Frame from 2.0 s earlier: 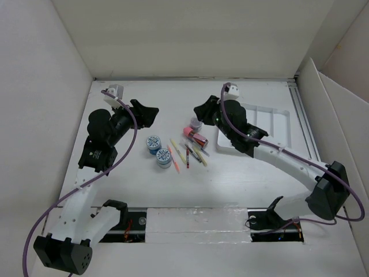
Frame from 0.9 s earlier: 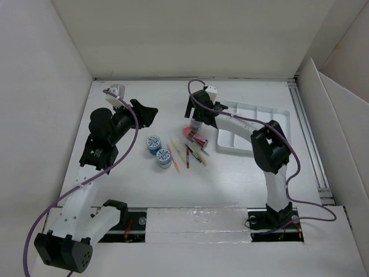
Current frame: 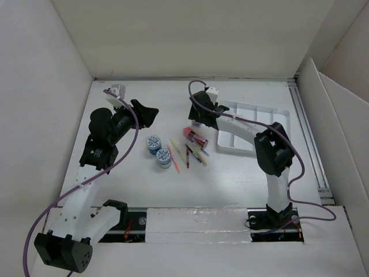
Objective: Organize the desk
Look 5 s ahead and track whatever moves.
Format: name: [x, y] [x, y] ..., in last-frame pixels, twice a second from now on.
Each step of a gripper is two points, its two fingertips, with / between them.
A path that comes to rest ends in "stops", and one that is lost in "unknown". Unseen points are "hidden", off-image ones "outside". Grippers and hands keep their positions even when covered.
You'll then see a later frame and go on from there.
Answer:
small clear jar: [197, 121] [236, 100] [284, 114] hidden hidden [281, 119] [281, 119] [281, 119] [281, 119] hidden hidden
blue jar with patterned lid: [164, 158] [164, 158] [164, 158] [164, 158] [164, 158] [164, 158] [164, 158] [164, 158] hidden hidden [266, 118]
robot's left gripper: [146, 108]/[157, 109] [147, 108]/[157, 109] [148, 109]/[158, 109] [148, 109]/[158, 109] [148, 109]/[158, 109] [147, 108]/[157, 108] [127, 111]/[142, 105] [126, 112]/[142, 106] [128, 112]/[144, 106] [130, 112]/[146, 107] [132, 112]/[147, 107]
robot's right gripper: [193, 115]/[205, 117] [237, 93]/[247, 100] [290, 107]/[295, 118] [283, 111]/[289, 122] [269, 101]/[270, 103] [187, 129]/[200, 130] [153, 153]/[169, 146] [156, 159]/[169, 152] [165, 141]/[179, 138] [260, 100]/[268, 110] [268, 109]/[276, 120]

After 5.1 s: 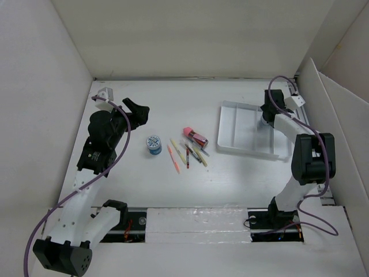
blue jar with patterned lid: [154, 145] [154, 145] [154, 145] [154, 145] hidden [255, 108] [264, 131] [264, 140] [264, 141] [264, 141] hidden
robot's left gripper: [132, 112]/[147, 107] [132, 112]/[148, 107] [128, 112]/[145, 106] [124, 111]/[140, 105] [126, 111]/[142, 105] [127, 111]/[144, 106] [130, 112]/[146, 106] [134, 110]/[150, 105] stops
robot's right gripper: [270, 109]/[277, 120] [258, 105]/[265, 113] [166, 129]/[183, 128] [147, 147]/[164, 140] [152, 141]/[165, 137] [254, 96]/[262, 107] [269, 123]/[275, 136] [264, 131]/[273, 144] [231, 118]/[231, 118] [188, 135]/[201, 136] [190, 136]/[203, 136]

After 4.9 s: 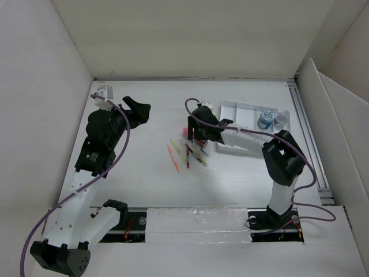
pink-capped tube: [195, 137] [197, 136] [203, 133] [212, 112] [230, 119] [227, 126] stops
blue pen: [199, 147] [198, 147] [198, 146] [199, 144] [198, 145] [199, 145] [198, 146] [199, 145] [199, 144] [201, 142] [223, 122]
yellow highlighter: [199, 155] [199, 155] [199, 155] [199, 155] [199, 155] [199, 155] [199, 155] [199, 155] [199, 155] [191, 159] [190, 159]
robot's right gripper: [189, 136]/[203, 135] [194, 134]/[205, 134] [200, 130]/[208, 131] [212, 101]/[219, 105] [227, 116]/[234, 120] [224, 115]/[234, 121] [206, 126]/[206, 126] [198, 141]/[203, 142] [198, 144]/[203, 144] [201, 142]/[202, 142] [216, 123]/[216, 123]

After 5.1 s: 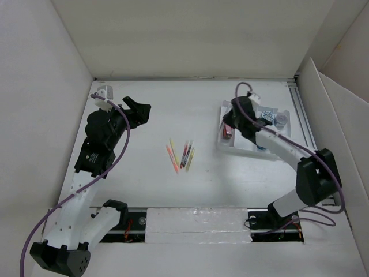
blue pen: [226, 119] [246, 124] [244, 132] [244, 132] [244, 132] [244, 132] [244, 132] [244, 132] [245, 132] [250, 133] [251, 133]
yellow highlighter: [190, 159] [190, 159] [190, 159] [190, 159] [190, 159] [191, 158] [210, 146] [230, 133] [244, 126] [238, 129] [238, 129]
robot's right gripper: [225, 117]/[225, 117] [249, 121]/[249, 121] [240, 121]/[241, 122] [193, 145]/[199, 147] [191, 153]/[195, 154] [190, 156]/[194, 157] [199, 155]/[200, 155] [231, 123]/[231, 123] [246, 124]/[247, 124] [240, 119]/[242, 122] [190, 146]/[198, 148]

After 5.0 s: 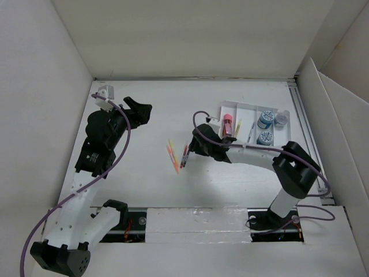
black pen: [188, 154] [188, 154] [188, 154] [189, 154] [204, 146] [241, 124] [244, 128] hidden [248, 133] stops
red pen: [184, 155] [184, 155] [184, 155] [184, 155] [184, 155] [184, 155] [184, 155] [184, 155] [188, 154] [204, 148] [242, 122]
robot's right gripper: [190, 146]/[198, 148] [190, 148]/[193, 149] [190, 150]/[192, 150] [188, 150]/[191, 150] [201, 147]/[201, 147] [245, 124]/[245, 124] [244, 117]/[248, 125] [196, 135]/[202, 138] [184, 149]/[188, 149] [205, 142]/[205, 142] [248, 119]/[248, 119]

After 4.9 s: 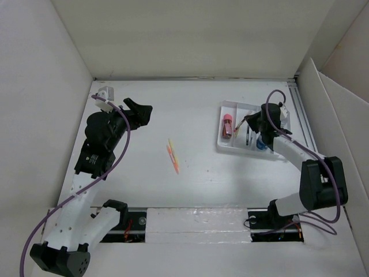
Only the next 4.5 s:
red pen: [243, 121] [240, 130] hidden [240, 130] [240, 130] [240, 130] [240, 130] [240, 130] [240, 130] hidden
yellow highlighter: [174, 153] [174, 153] [174, 153] [174, 153] [174, 153] [174, 153] [188, 148] [241, 123] [244, 130] hidden
orange highlighter: [172, 159] [172, 159] [172, 159] [171, 159] [169, 160] [166, 160] [158, 161] [148, 162] [140, 162] [134, 162]
robot's right gripper: [246, 118]/[246, 118] [242, 115]/[247, 123] [183, 135]/[186, 136] [168, 143]/[171, 143] [171, 142]/[175, 142] [173, 143]/[175, 143] [185, 142]/[185, 142] [246, 117]/[246, 117] [246, 115]/[250, 122] [214, 117]/[214, 117]

